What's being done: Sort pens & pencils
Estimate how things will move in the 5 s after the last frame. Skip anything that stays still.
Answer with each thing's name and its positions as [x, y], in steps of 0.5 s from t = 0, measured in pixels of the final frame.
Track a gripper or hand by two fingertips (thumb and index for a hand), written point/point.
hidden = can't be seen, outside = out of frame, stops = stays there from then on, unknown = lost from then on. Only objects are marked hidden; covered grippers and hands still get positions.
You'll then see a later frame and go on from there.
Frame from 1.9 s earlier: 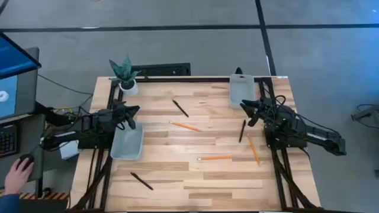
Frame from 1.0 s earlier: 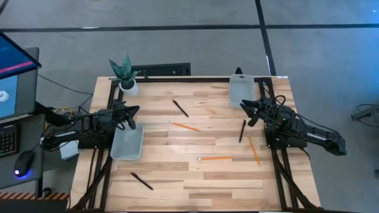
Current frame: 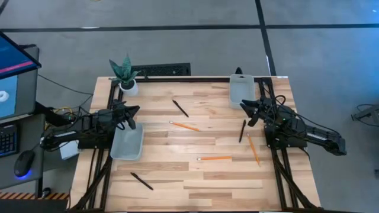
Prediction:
robot's left gripper: [139, 107]/[140, 108] [139, 107]/[140, 108] [139, 107]/[140, 108] [139, 107]/[140, 108] [141, 108]/[142, 109] [141, 107]/[143, 111] [138, 99]/[140, 104] [135, 104]/[135, 110] [136, 118]/[135, 123] [138, 121]/[137, 126] [136, 121]/[135, 126]

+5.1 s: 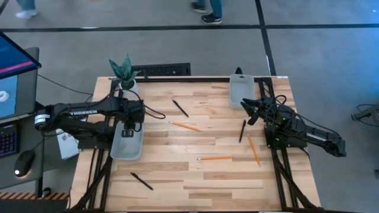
grey plastic bin: [127, 141] [127, 141] [127, 141] [127, 141] [127, 141] [127, 140] [128, 140] [131, 139] [146, 130] [163, 118] [183, 106]
robot's left gripper: [135, 121]/[135, 126] [133, 123]/[133, 128] [133, 126]/[132, 131] [137, 125]/[136, 129] [136, 127]/[136, 127] [136, 127]/[136, 127] [136, 127]/[136, 127] [141, 125]/[141, 125] [153, 114]/[153, 114] [168, 98]/[168, 98] [187, 87]/[187, 87]

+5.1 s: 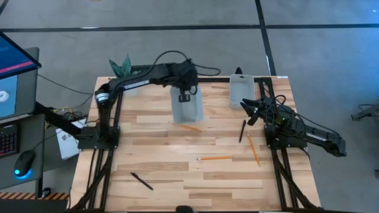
grey plastic bin: [187, 104] [198, 99] [198, 98] [202, 95] [203, 95] [204, 95] [204, 96] [203, 99] [205, 99] stops
human hand: outside outside [190, 211]/[190, 203] [191, 210]/[192, 202] [192, 210]/[194, 204] [192, 211]/[194, 205] [192, 211]/[195, 206] [191, 212]/[192, 209] [193, 209]/[195, 202] [194, 208]/[196, 200] [195, 205]/[198, 195]
robot's left gripper: [191, 85]/[191, 85] [203, 82]/[203, 82] [202, 80]/[202, 80] [205, 78]/[205, 78] [205, 77]/[205, 78] [206, 78]/[206, 78] [206, 79]/[206, 79] [206, 82]/[206, 82] [207, 81]/[207, 82] [207, 80]/[207, 82] [209, 75]/[209, 80]

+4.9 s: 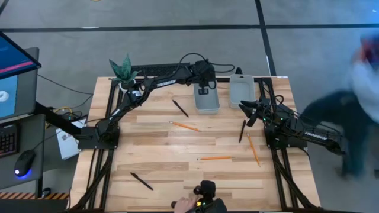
robot's left gripper: [208, 76]/[208, 80] [209, 74]/[209, 78] [210, 63]/[211, 68] [207, 51]/[209, 56] [191, 44]/[193, 51] [176, 60]/[178, 66] [161, 85]/[163, 90] [165, 96]/[166, 101] [166, 101]/[167, 106] [156, 100]/[157, 105] [157, 100]/[158, 105]
robot's right gripper: [239, 105]/[241, 101] [239, 105]/[241, 101] [239, 105]/[241, 101] [241, 102]/[243, 98] [244, 99]/[245, 96] [244, 99]/[245, 96] [244, 99]/[245, 96] [244, 99]/[245, 96] [246, 98]/[246, 95] [247, 99]/[249, 97] [247, 116]/[252, 116]

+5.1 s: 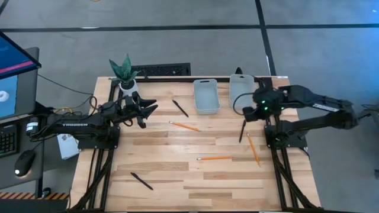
black pen: [242, 131] [242, 131] [242, 131] [242, 131] [242, 131] [242, 131] [243, 131] [244, 132] [241, 132] [235, 126] [227, 115]
robot's right gripper: [246, 119]/[251, 118] [246, 123]/[251, 122] [244, 125]/[249, 125] [241, 123]/[246, 123] [242, 125]/[247, 125] [240, 127]/[246, 128] [241, 128]/[245, 129] [242, 129]/[244, 129] [239, 129]/[241, 129] [230, 124]/[232, 124] [223, 108]/[225, 108]

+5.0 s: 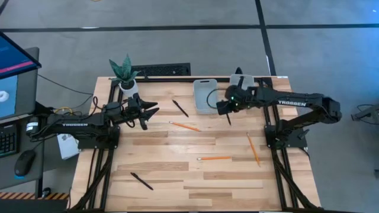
black pen: [227, 115] [237, 98] [240, 89] [241, 94] [243, 96] stops
robot's right gripper: [223, 108]/[225, 108] [234, 92]/[236, 91] [236, 84]/[238, 84] [238, 92]/[240, 91] [239, 95]/[241, 94] [239, 95]/[241, 94] [239, 96]/[242, 94] [242, 90]/[245, 88] [238, 94]/[241, 93] [245, 121]/[248, 120] [250, 132]/[258, 129]

